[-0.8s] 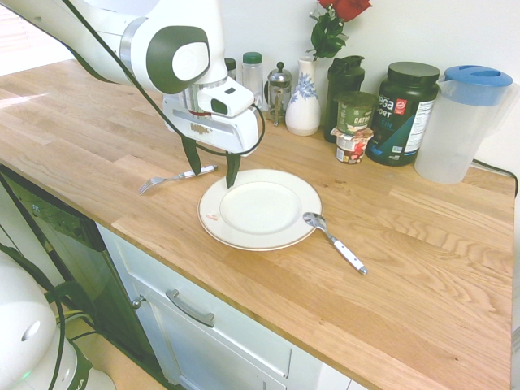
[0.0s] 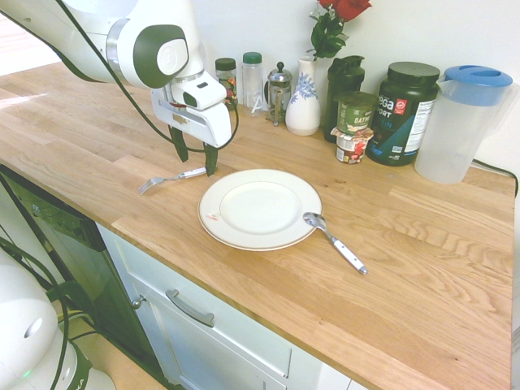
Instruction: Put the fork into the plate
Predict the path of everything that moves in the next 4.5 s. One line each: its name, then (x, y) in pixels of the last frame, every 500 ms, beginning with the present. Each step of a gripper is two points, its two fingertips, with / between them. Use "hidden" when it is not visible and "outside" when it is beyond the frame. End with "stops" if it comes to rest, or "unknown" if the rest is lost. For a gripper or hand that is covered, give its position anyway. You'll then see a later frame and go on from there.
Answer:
fork with white handle: (179, 177) (179, 177) (179, 177) (180, 178) (183, 179) (200, 186) (219, 194) (230, 200) (230, 209) (229, 216)
gripper: (210, 171)/(186, 158) (196, 168)/(180, 155) (196, 183)/(182, 166) (194, 182)/(188, 173) (194, 178)/(192, 174) (208, 156)/(207, 156) (239, 169)/(238, 169) (246, 198)/(245, 197) (246, 204)/(245, 202) (258, 195)/(249, 181)

